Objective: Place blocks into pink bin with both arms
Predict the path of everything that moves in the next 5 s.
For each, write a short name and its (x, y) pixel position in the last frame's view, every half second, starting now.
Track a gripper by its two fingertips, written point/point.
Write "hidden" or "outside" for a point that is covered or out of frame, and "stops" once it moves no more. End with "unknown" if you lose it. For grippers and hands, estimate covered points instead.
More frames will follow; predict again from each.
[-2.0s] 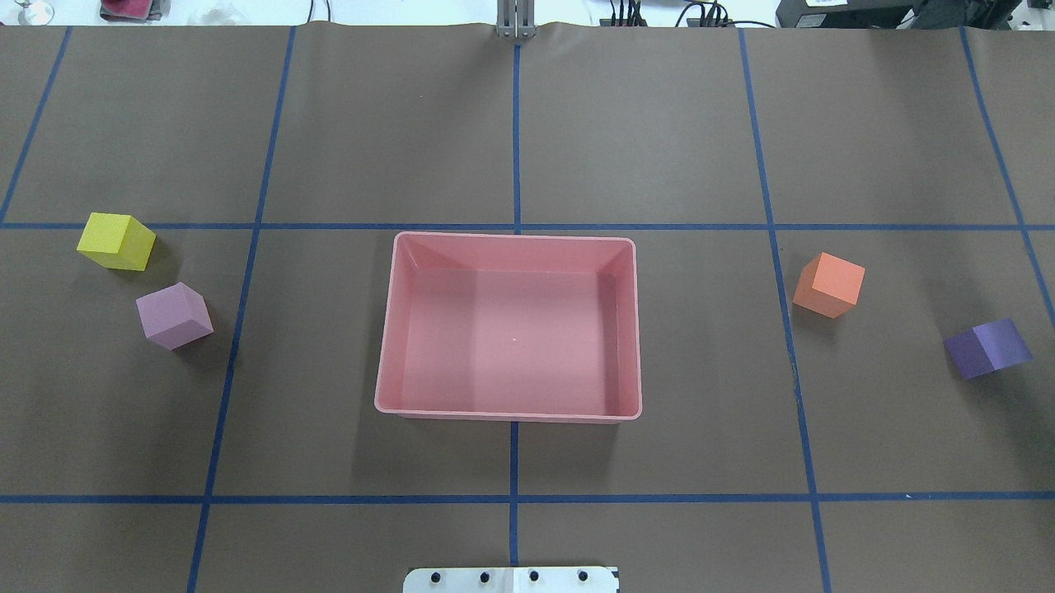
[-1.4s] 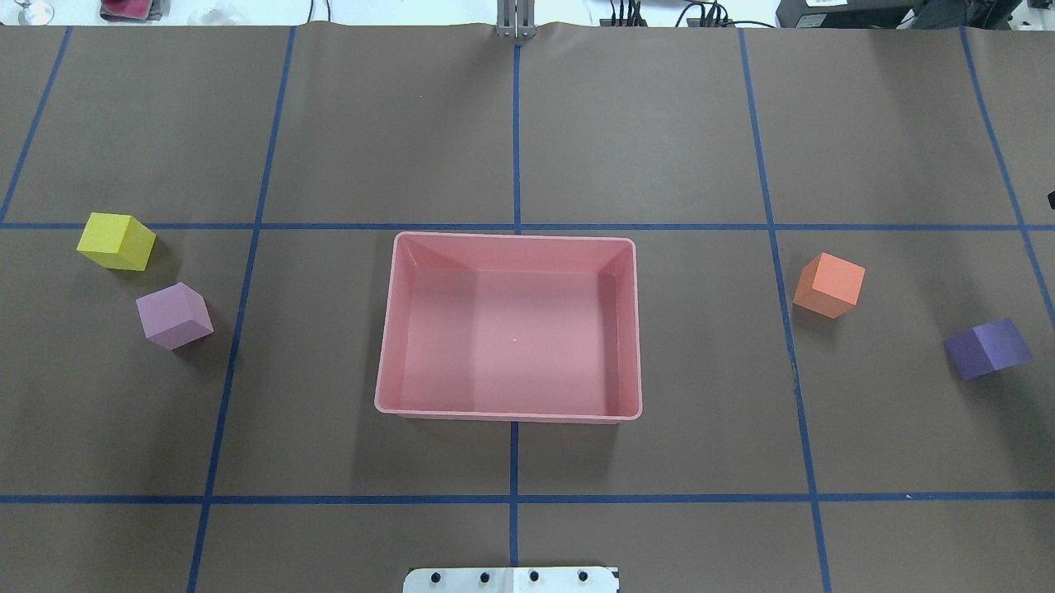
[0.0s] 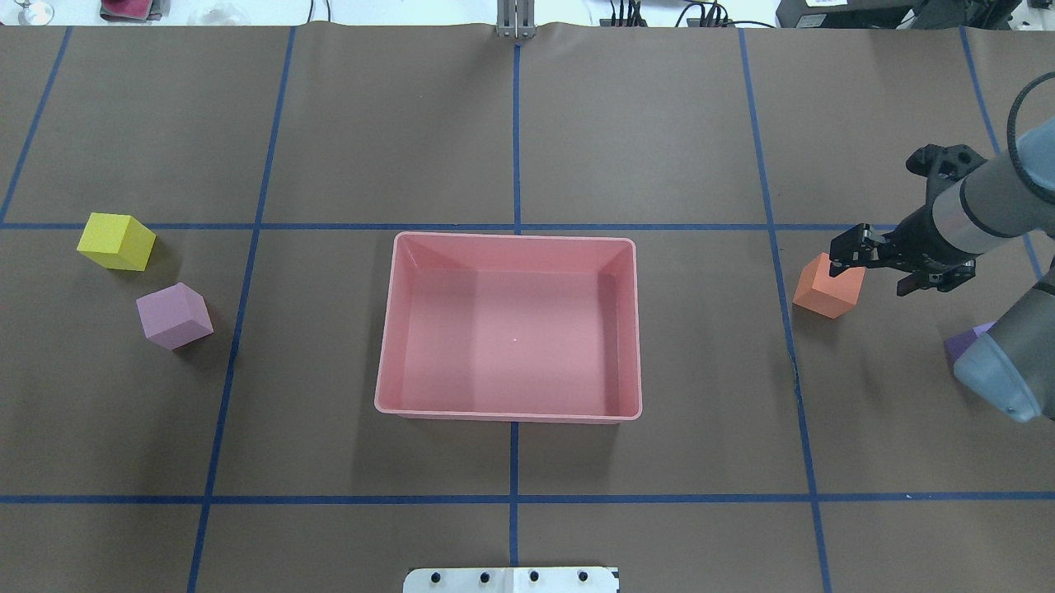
orange block: (829, 285) (829, 285) (830, 285) (825, 283) (764, 243) (653, 242) (582, 294) (570, 317) (563, 332) stops
light pink block: (175, 316) (175, 316) (175, 316) (175, 316) (175, 316) (175, 316) (175, 316) (175, 316) (175, 316) (220, 293) (322, 265)
robot's left gripper: outside outside outside outside (2, 249)/(66, 237) (96, 274)/(157, 256) (113, 283)/(175, 263) (134, 306)/(195, 286) (149, 329)/(210, 310) (182, 320)/(224, 307) (296, 257)/(343, 240)
robot's right gripper: (833, 272)/(895, 288) (811, 283)/(872, 299) (809, 286)/(870, 302) (802, 288)/(845, 299) (741, 242)/(781, 256) (626, 225)/(668, 247) (553, 288)/(596, 309) (548, 319)/(599, 340) (554, 316)/(616, 341) (606, 275)/(666, 302) (746, 249)/(810, 269)

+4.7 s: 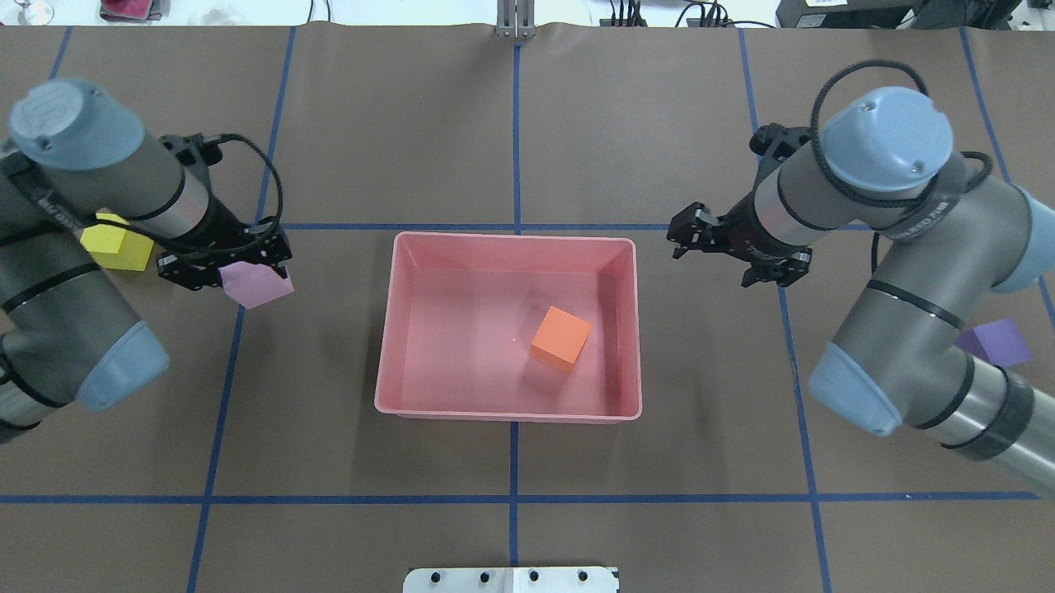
light pink block: (254, 275) (386, 256) (457, 298) (471, 309) (469, 312) (476, 302) stops
purple block: (987, 348) (987, 348) (987, 348) (987, 348) (987, 348) (987, 348) (987, 348) (987, 348) (985, 345) (950, 327) (853, 274)
robot's left gripper: (233, 291)/(277, 276) (360, 255)/(408, 235) (439, 313)/(485, 299) (451, 322)/(493, 309) (447, 322)/(489, 310) (438, 321)/(497, 305) (436, 319)/(498, 301) (435, 319)/(497, 301) (426, 282)/(491, 262) (288, 230)/(361, 223) (100, 182)/(172, 197)
robot's right gripper: (672, 255)/(734, 281) (812, 250)/(879, 263) (897, 263)/(967, 270) (943, 294)/(1013, 297) (964, 322)/(1030, 322) (952, 327)/(1012, 320) (961, 334)/(1019, 323) (970, 343)/(1028, 329) (972, 344)/(1012, 335) (932, 319)/(969, 313) (848, 257)/(888, 257)

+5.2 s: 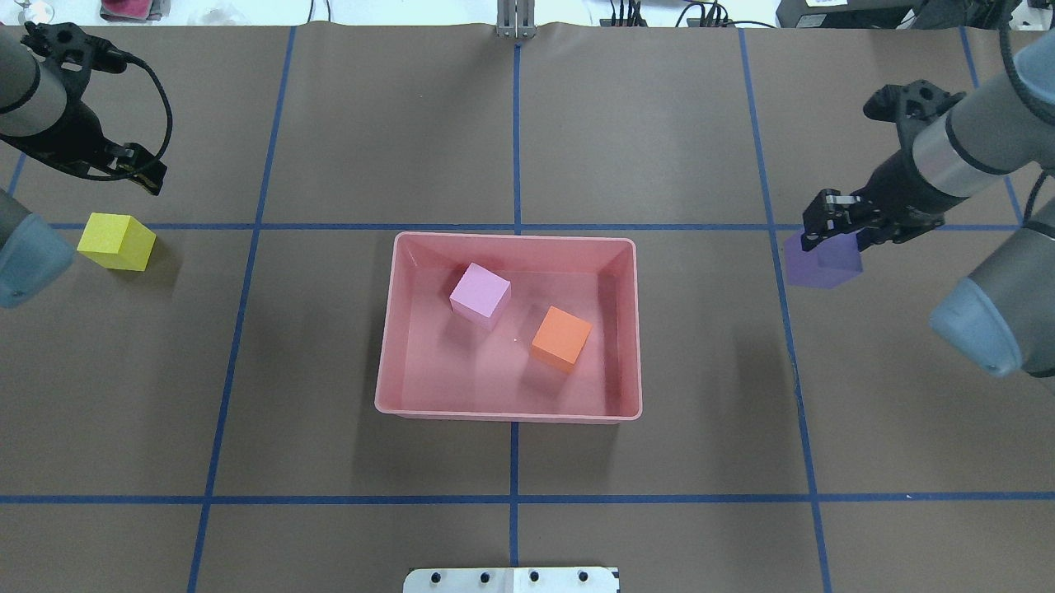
purple block: (823, 257) (648, 270) (561, 311) (513, 334) (496, 350) (491, 355) stops
yellow block: (115, 241) (115, 241) (115, 241) (115, 241) (115, 241) (121, 241) (172, 255) (277, 290) (382, 325) (438, 361) (435, 369)
robot's left gripper: (88, 172)/(156, 189) (63, 171)/(125, 188) (65, 198)/(126, 207) (62, 211)/(122, 218) (79, 220)/(138, 225) (91, 230)/(144, 233) (130, 225)/(163, 225) (247, 196)/(282, 187) (415, 276)/(454, 261) (417, 351)/(456, 340) (406, 366)/(445, 356)
robot's right gripper: (803, 246)/(844, 249) (624, 256)/(670, 267) (542, 296)/(587, 306) (494, 321)/(538, 331) (478, 337)/(519, 346) (473, 343)/(522, 353) (538, 292)/(605, 311) (702, 231)/(769, 245) (807, 240)/(874, 242) (820, 244)/(887, 245) (822, 244)/(888, 246)

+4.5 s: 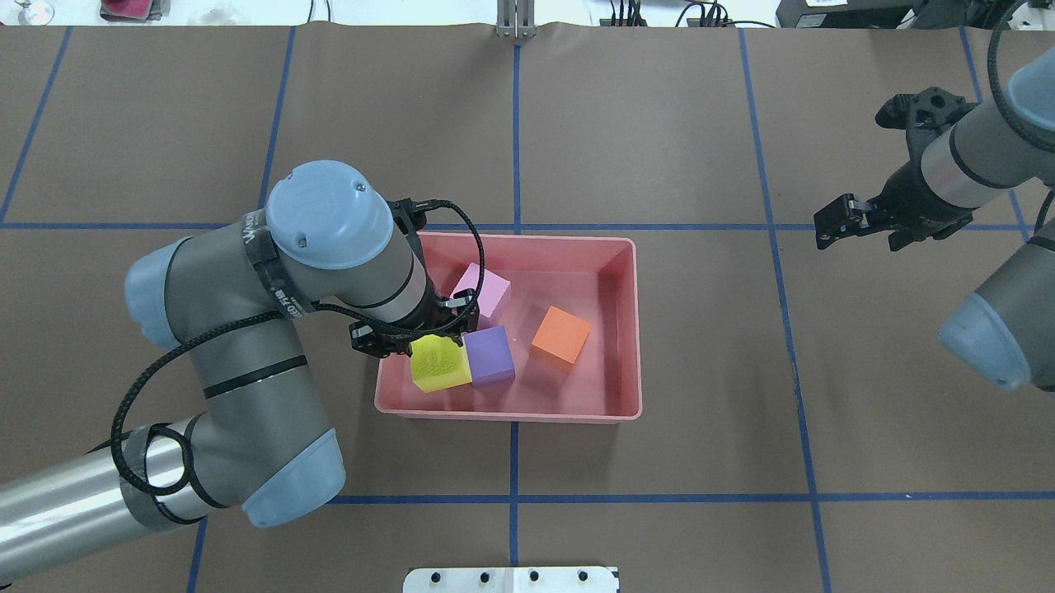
robot's left gripper: (420, 348)/(459, 337) (406, 366)/(444, 356) (406, 364)/(464, 349) (383, 324)/(456, 303) (183, 228)/(263, 229) outside outside outside outside outside outside
robot's right gripper: (820, 243)/(887, 244) (821, 244)/(888, 245) (822, 245)/(889, 246) (840, 228)/(908, 231) (952, 194)/(1022, 194) outside outside outside outside outside outside

